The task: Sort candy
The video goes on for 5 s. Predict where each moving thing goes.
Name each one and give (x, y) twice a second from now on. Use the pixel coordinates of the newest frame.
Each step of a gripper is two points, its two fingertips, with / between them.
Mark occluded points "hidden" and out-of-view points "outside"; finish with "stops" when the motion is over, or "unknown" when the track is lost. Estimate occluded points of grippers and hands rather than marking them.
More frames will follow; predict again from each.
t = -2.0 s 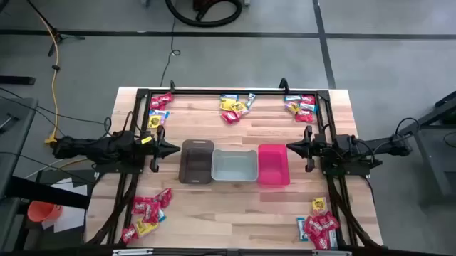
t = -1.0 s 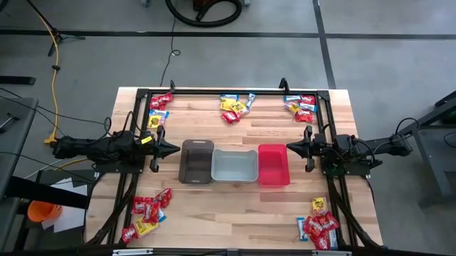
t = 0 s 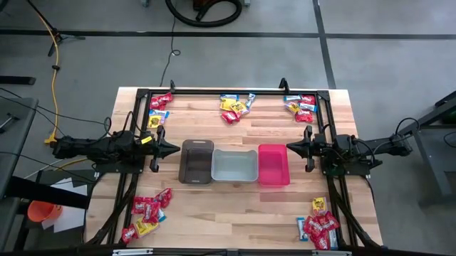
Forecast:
yellow candy packet: (292, 107) (292, 107) (292, 107) (292, 107) hidden hidden hidden hidden hidden (254, 112) hidden
robot's right gripper: (286, 146)/(286, 146) (286, 146)/(286, 146) (290, 139)/(290, 139) (302, 116)/(302, 116) (289, 102)/(291, 102) (294, 107)/(302, 110) (289, 106)/(297, 110) (293, 111)/(294, 111) (272, 97)/(272, 97) (245, 137)/(245, 137) (239, 164)/(239, 164)

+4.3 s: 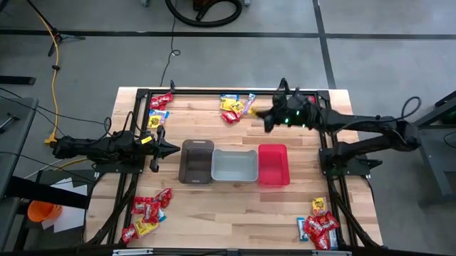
yellow candy packet: (254, 112) hidden hidden hidden (239, 169) stops
yellow candy packet: (319, 206) (319, 206) (319, 206) (319, 206) (319, 206) (319, 206) (309, 205) (292, 202) (275, 200) (240, 178) (229, 165)
robot's right gripper: (254, 116)/(254, 116) (243, 162)/(243, 162) (239, 165)/(239, 164) (238, 171)/(242, 161) (294, 200)/(297, 187) (317, 210)/(326, 201) (314, 208)/(324, 202) (316, 208)/(317, 208) (292, 211)/(292, 211) (236, 178)/(236, 178) (230, 165)/(230, 165)

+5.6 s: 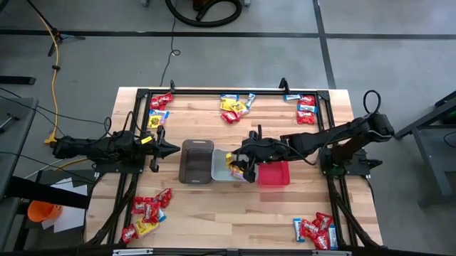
yellow candy packet: (230, 161) (226, 164) (222, 168) stops
robot's left gripper: (180, 150)/(180, 150) (180, 150)/(180, 150) (180, 150)/(180, 150) (180, 150)/(180, 150) (180, 150)/(180, 150) (178, 147)/(178, 147) (179, 126)/(179, 127) (180, 108)/(185, 112) (163, 114)/(172, 117) (159, 122)/(168, 123) (159, 124)/(164, 125)
robot's right gripper: (231, 163)/(233, 154) (239, 163)/(243, 151) (240, 161)/(244, 149) (231, 155)/(236, 143) (226, 140)/(231, 127) (229, 143)/(235, 131) (243, 133)/(250, 121) (276, 127)/(284, 117) (274, 135)/(279, 127) (273, 131)/(279, 124) (274, 127)/(280, 121)

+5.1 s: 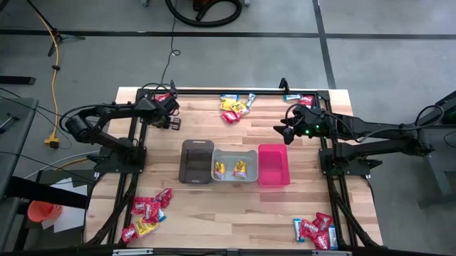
yellow candy packet: hidden (190, 112) (209, 133) (224, 155) (228, 164) (231, 167) (234, 169) stops
robot's left gripper: (163, 125)/(164, 125) (181, 111)/(181, 111) (212, 135)/(212, 135) (228, 155)/(228, 155) (230, 159)/(230, 159) (229, 146)/(228, 154) (207, 118)/(208, 127) (206, 114)/(207, 123) (205, 112)/(207, 120) stops
robot's right gripper: (274, 127)/(280, 121) (271, 123)/(277, 118) (269, 117)/(274, 111) (267, 121)/(271, 114) (268, 117)/(270, 113) (268, 117)/(270, 112) (268, 115)/(270, 110) (247, 114)/(255, 109) (237, 110)/(247, 107) (242, 115)/(247, 113) (247, 95)/(247, 95)

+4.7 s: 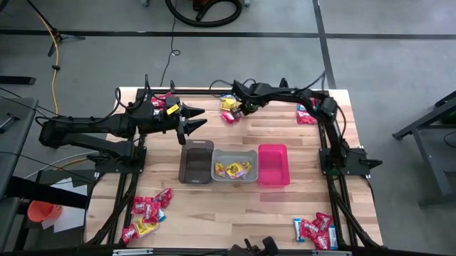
yellow candy packet: (239, 109) (239, 124) (239, 139) (238, 152) (235, 158) (233, 169) stops
red candy packet: (152, 212) (152, 212) (152, 212) (152, 212) (152, 212) (152, 212) (152, 212) hidden hidden hidden (165, 214)
robot's left gripper: (205, 111)/(207, 119) (204, 109)/(206, 118) (204, 110)/(206, 119) (204, 110)/(206, 120) (204, 110)/(206, 120) (204, 111)/(206, 120) (200, 155)/(200, 162) (153, 215)/(159, 222) (140, 226)/(148, 232) (143, 227)/(148, 231) (141, 234)/(141, 234)
robot's right gripper: (246, 110)/(247, 110) (246, 97)/(246, 97) (244, 148)/(244, 148) (242, 156)/(242, 156) (243, 160)/(244, 153) (253, 169)/(255, 157) (256, 160)/(258, 149) (254, 143)/(258, 133) (254, 138)/(259, 128) stops

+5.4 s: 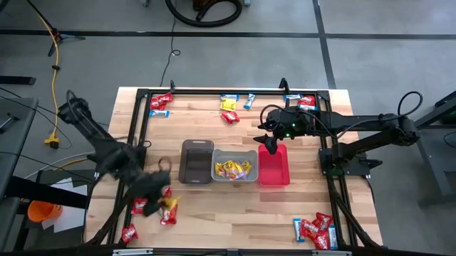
yellow candy packet: (170, 203) (233, 144) (241, 140) (241, 145) (235, 156) (233, 161) stops
robot's left gripper: (171, 203)/(171, 203) (235, 146)/(235, 146) (242, 142)/(242, 142) (242, 146)/(242, 147) (235, 145)/(235, 154) (213, 106)/(215, 116) (209, 99)/(211, 108) (206, 94)/(210, 102) (204, 95)/(208, 103) (199, 96)/(202, 105) (196, 94)/(200, 102)
robot's right gripper: (254, 138)/(258, 128) (250, 135)/(252, 126) (256, 130)/(256, 119) (256, 130)/(256, 119) (256, 130)/(256, 119) (250, 102)/(254, 97) (229, 87)/(240, 84) (222, 101)/(233, 100) (226, 107)/(236, 107) (229, 94)/(229, 93) (239, 81)/(239, 81)

